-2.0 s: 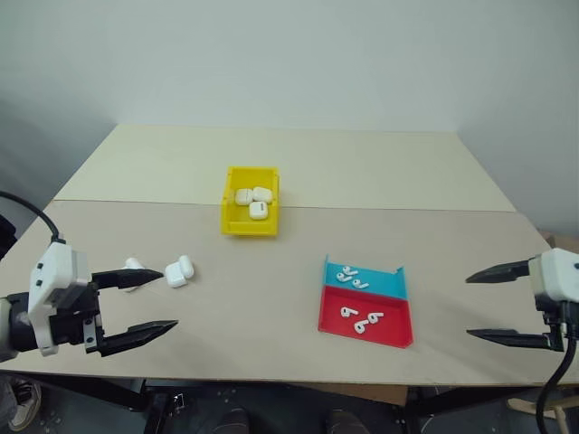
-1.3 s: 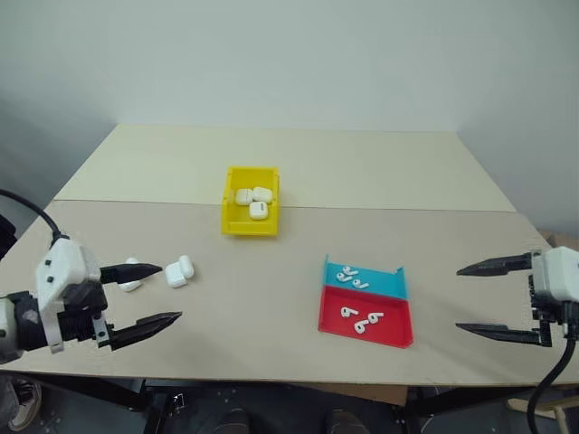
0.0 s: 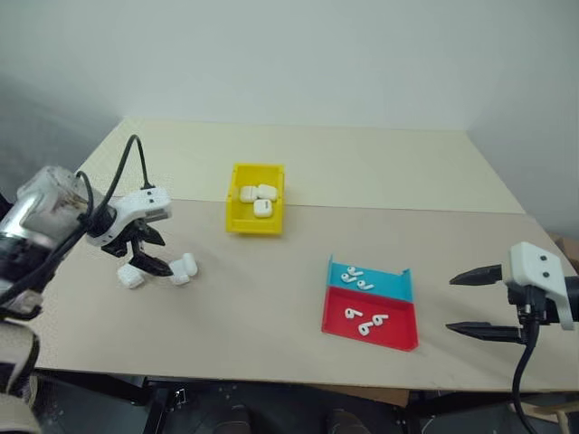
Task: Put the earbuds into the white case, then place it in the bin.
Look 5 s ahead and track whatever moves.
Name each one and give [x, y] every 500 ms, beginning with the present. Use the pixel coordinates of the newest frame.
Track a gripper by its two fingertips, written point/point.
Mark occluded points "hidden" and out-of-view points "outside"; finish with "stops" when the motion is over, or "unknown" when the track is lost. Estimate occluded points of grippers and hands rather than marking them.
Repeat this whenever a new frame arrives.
white earbud charging case: [179, 271] [179, 271] [179, 271] [179, 271] [178, 270] [176, 260] [225, 258] [248, 287] [266, 309] [265, 306] [264, 304]
left gripper: [166, 244]/[174, 274] [169, 259]/[173, 286] [177, 262]/[181, 292] [178, 262]/[181, 292] [176, 260]/[179, 288] [175, 249]/[179, 278] [220, 245]/[239, 277] [244, 272]/[263, 306] [263, 292]/[280, 327] [261, 289]/[280, 323] [260, 288]/[279, 321]
right gripper: [449, 282]/[445, 325] [455, 285]/[449, 326] [457, 285]/[449, 325] [458, 286]/[449, 326] [455, 284]/[446, 325] [456, 282]/[447, 324] [426, 273]/[428, 322] [395, 286]/[404, 329] [371, 295]/[384, 327] [367, 303]/[379, 329] [368, 307]/[378, 328]

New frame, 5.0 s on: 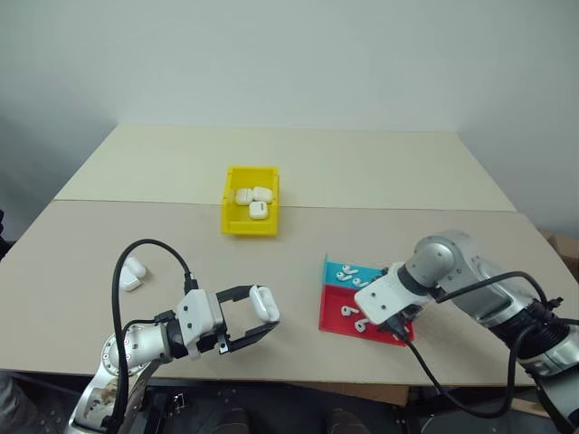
white earbud charging case: [264, 304] [265, 303] [268, 299] [282, 283] [305, 281] [311, 281] [310, 280] [310, 279] [308, 280] [295, 291] [272, 314]
white earbud: hidden hidden hidden [343, 222] [336, 221] [314, 253] [313, 256] [313, 261] [312, 265] [300, 280] [276, 303]
left gripper: [260, 288]/[279, 321] [262, 286]/[281, 320] [265, 282]/[285, 316] [278, 266]/[302, 304] [302, 261]/[324, 309] [308, 261]/[329, 310] [307, 260]/[328, 309] [306, 259]/[328, 308] [305, 261]/[325, 309] [293, 272]/[310, 317] [271, 295]/[285, 337]
right gripper: [368, 307]/[378, 328] [371, 311]/[377, 323] [369, 302]/[371, 308] [348, 241]/[347, 253] [330, 213]/[327, 231] [308, 245]/[306, 263] [308, 248]/[307, 265] [307, 253]/[306, 269] [312, 252]/[311, 276] [327, 252]/[327, 282] [347, 256]/[349, 272]

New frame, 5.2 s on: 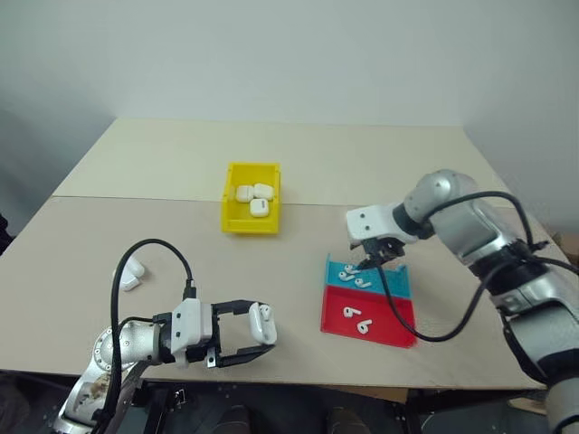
white earbud charging case: [262, 324] [265, 321] [266, 320] [267, 319] [267, 318] [268, 317] [268, 316] [269, 312] [285, 289] [314, 259] [326, 252]
white earbud: [266, 312] [268, 309] [269, 308] [270, 307] [270, 307] [270, 305] [270, 304] [271, 300] [287, 277] [316, 247] [329, 240]
white earbud: [349, 270] [349, 270] [349, 270] [349, 270] [349, 270] [349, 270] [349, 270] [349, 270] hidden [357, 214] [335, 242]
left gripper: [262, 305]/[275, 344] [264, 302]/[277, 341] [265, 301]/[279, 340] [266, 300]/[280, 339] [266, 299]/[280, 338] [267, 298]/[281, 337] [267, 297]/[282, 336] [268, 293]/[283, 331] [282, 270]/[300, 310] [310, 240]/[332, 284] [322, 234]/[344, 278]
right gripper: [356, 258]/[357, 269] [350, 260]/[352, 270] [349, 263]/[351, 273] [347, 265]/[349, 275] [348, 266]/[350, 275] [349, 267]/[350, 274] [349, 269]/[351, 274] [348, 263]/[350, 269] [355, 231]/[354, 241] [356, 208]/[349, 225] [335, 235]/[327, 251]

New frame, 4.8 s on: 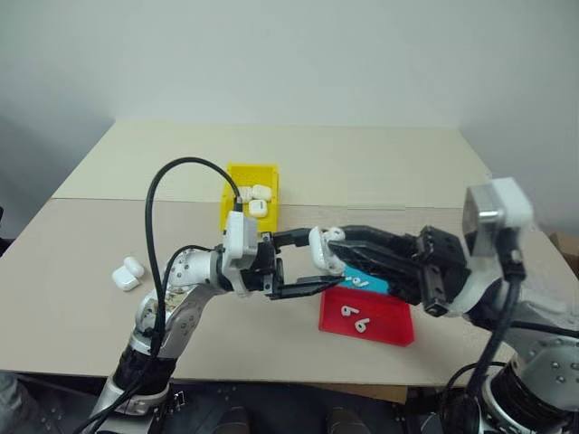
white earbud charging case: [327, 251] [326, 252] [323, 252] [325, 257] [325, 257] [324, 257] [325, 258] [340, 258] [342, 263] [341, 259] [296, 196]
white earbud: [336, 235] [335, 252] [331, 260] [343, 245] [333, 256] [333, 261] [334, 266] [347, 268] hidden hidden hidden
left gripper: [322, 233]/[345, 278] [321, 234]/[344, 279] [319, 234]/[341, 279] [320, 239]/[343, 284] [320, 239]/[343, 284] [320, 239]/[341, 284] [321, 239]/[341, 283] [335, 238]/[356, 280] [337, 243]/[351, 286] [337, 239]/[352, 280] [289, 183]/[311, 204]
right gripper: [336, 229]/[327, 244] [335, 245]/[327, 261] [331, 253]/[323, 269] [343, 238]/[336, 253] [334, 249]/[326, 264] [341, 247]/[334, 266] [349, 240]/[342, 262] [316, 244]/[316, 250] [319, 257]/[319, 262] [338, 213]/[338, 218] [372, 197]/[372, 200]

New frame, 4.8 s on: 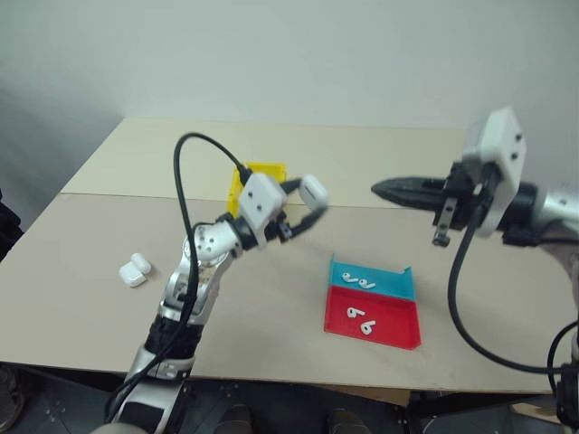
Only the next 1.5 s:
white earbud charging case: [313, 193] [270, 201] [250, 211] [246, 217]
left gripper: [307, 182]/[327, 207] [263, 186]/[288, 201] [237, 187]/[267, 202] [197, 230]/[223, 261]
right gripper: [372, 186]/[372, 190] [373, 213]/[373, 216] [384, 248]/[384, 251] [431, 282]/[431, 285]

